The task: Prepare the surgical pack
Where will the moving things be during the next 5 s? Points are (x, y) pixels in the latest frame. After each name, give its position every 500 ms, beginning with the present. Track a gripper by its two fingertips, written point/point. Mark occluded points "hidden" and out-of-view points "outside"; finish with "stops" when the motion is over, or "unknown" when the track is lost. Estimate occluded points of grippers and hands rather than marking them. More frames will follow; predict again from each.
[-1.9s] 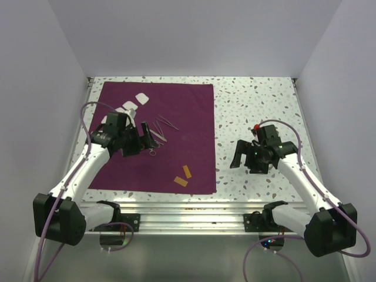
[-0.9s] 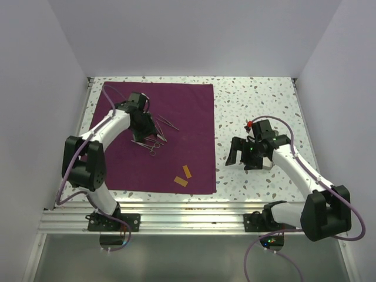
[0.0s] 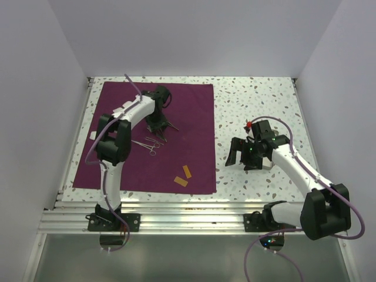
long steel tweezers: (159, 129) (159, 130) (158, 131) (171, 139) (186, 149) (202, 152) (236, 149) (261, 148) stops
robot's left gripper: (156, 134)/(162, 131) (158, 134)/(158, 134) (154, 135)/(155, 135) (173, 141)/(173, 141) (191, 153)/(192, 153) (190, 152)/(198, 151) (150, 144)/(162, 140) (136, 148)/(149, 143) (139, 151)/(149, 147) (143, 144)/(150, 139) (151, 140)/(157, 134)
robot's right gripper: (226, 165)/(244, 169) (226, 165)/(244, 168) (225, 164)/(242, 167) (209, 152)/(222, 156) (192, 138)/(202, 142) (195, 143)/(195, 143) (254, 139)/(254, 139) (265, 139)/(265, 139) (258, 141)/(266, 142) (255, 139)/(264, 140) (247, 142)/(257, 143)

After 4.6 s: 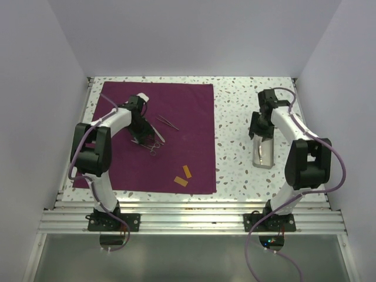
small steel tweezers: (154, 141) (154, 141) (154, 141) (157, 140) (173, 135) (185, 140) (216, 143) (262, 144) (262, 150) (257, 154) (257, 154)
robot's left gripper: (147, 143)/(154, 138) (151, 142)/(157, 136) (153, 142)/(155, 140) (154, 140)/(154, 140) (180, 135)/(180, 135) (191, 138)/(191, 138) (188, 136)/(195, 133) (168, 121)/(179, 115) (163, 125)/(173, 119) (162, 125)/(170, 120) (168, 120)/(168, 120)
robot's right gripper: (252, 139)/(262, 141) (248, 141)/(257, 142) (247, 140)/(256, 142) (235, 143)/(245, 144) (198, 129)/(206, 133) (189, 132)/(195, 135) (198, 134)/(198, 134) (266, 138)/(266, 138) (262, 145)/(265, 145) (259, 146)/(266, 147) (241, 137)/(251, 137)

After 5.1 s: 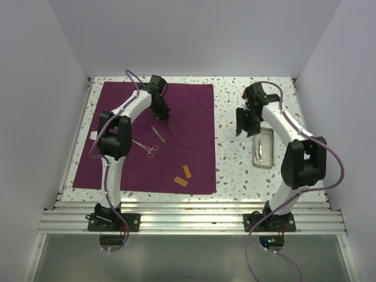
thin steel tweezers: (168, 126) (185, 132) (189, 133) (223, 141) (264, 150) (264, 152) (264, 151) (264, 151) (264, 151) (264, 151) hidden
ring-handled steel forceps: (146, 149) (146, 149) (146, 149) (146, 149) (146, 149) (146, 149) (146, 149) (146, 149) (145, 149) (148, 148) (159, 155)
robot's left gripper: (168, 120)/(168, 120) (185, 127)/(185, 127) (190, 128)/(190, 128) (161, 125)/(173, 117) (145, 145)/(160, 138) (141, 148)/(152, 142) (140, 147)/(148, 142) (140, 148)/(145, 145) (143, 147)/(143, 147) (147, 145)/(147, 145) (160, 152)/(160, 152)
robot's right gripper: (237, 136)/(247, 136) (193, 133)/(202, 136) (186, 139)/(187, 140) (216, 147)/(217, 147) (266, 154)/(266, 154) (261, 153)/(269, 153) (249, 142)/(258, 141) (247, 143)/(256, 143) (241, 140)/(249, 140) (208, 135)/(216, 135) (172, 138)/(180, 142)

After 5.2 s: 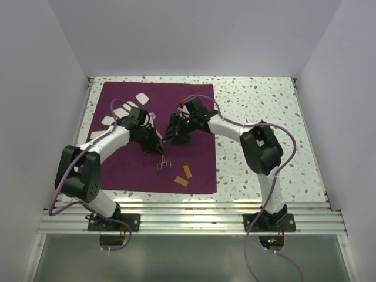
ring-handled steel forceps: (163, 158) (166, 155) (218, 142) (261, 132) (261, 140) (261, 149) (261, 155) stops
flat pointed steel tweezers: (158, 133) (158, 133) (158, 133) (158, 133) (158, 133) (158, 133) (158, 133) (158, 134) (159, 135) (165, 137) (180, 140)
robot's left gripper: (163, 152)/(163, 152) (167, 150)/(167, 150) (160, 140)/(168, 136) (152, 135)/(163, 129) (148, 137)/(160, 131) (150, 134)/(159, 129) (154, 132)/(159, 130) (157, 132)/(157, 131) (156, 134)/(156, 134) (167, 132)/(167, 132) (185, 132)/(185, 132)
robot's right gripper: (163, 140)/(172, 143) (161, 147)/(164, 148) (202, 136)/(202, 136) (265, 134)/(265, 134) (269, 140)/(271, 139) (261, 140)/(268, 139) (249, 139)/(257, 138) (247, 139)/(255, 137) (223, 133)/(231, 133) (199, 126)/(207, 128) (180, 125)/(187, 129)

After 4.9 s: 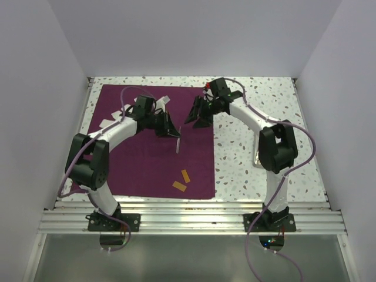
flat pointed steel tweezers: (179, 140) (184, 140) (249, 136) (265, 141) (266, 147) stops
narrow orange strip: (186, 176) (186, 176) (186, 176) (186, 176) (186, 176) (186, 176) (186, 175) (187, 175) (189, 173) (194, 165) (201, 161)
robot's left gripper: (180, 136)/(180, 136) (187, 134)/(187, 134) (174, 144)/(179, 142) (169, 154)/(175, 151) (172, 168)/(178, 164) (179, 171)/(182, 169) (180, 172)/(183, 171) (183, 171)/(185, 170) (185, 169)/(185, 169) (191, 160)/(191, 160) (200, 153)/(200, 153)
robot's right gripper: (185, 123)/(193, 127) (182, 131)/(182, 131) (246, 130)/(246, 130) (269, 134)/(269, 134) (257, 132)/(266, 133) (232, 136)/(241, 135) (233, 138)/(243, 138) (233, 139)/(243, 138) (231, 140)/(241, 140) (208, 162)/(216, 163) (199, 158)/(203, 159)

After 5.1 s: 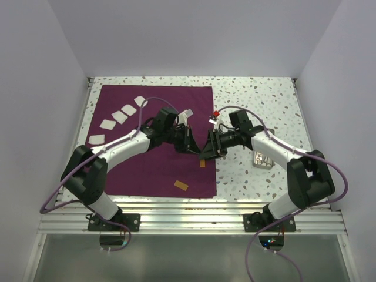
narrow orange strip: (202, 160) (206, 160) (263, 143) (265, 152) (266, 154) hidden hidden hidden (266, 154) stops
robot's left gripper: (201, 153)/(201, 153) (190, 149)/(194, 147) (175, 163)/(182, 160) (174, 175)/(182, 172) (176, 181)/(182, 177) (173, 179)/(174, 178) (170, 191)/(170, 191) (174, 192)/(174, 192) stops
robot's right gripper: (198, 158)/(202, 159) (203, 160)/(203, 160) (259, 144)/(259, 144) (261, 151)/(269, 152) (235, 149)/(244, 148) (203, 168)/(211, 167) (180, 184)/(188, 181) (177, 187)/(185, 184) (178, 186)/(185, 183) (178, 187)/(185, 184) (178, 188)/(182, 186)

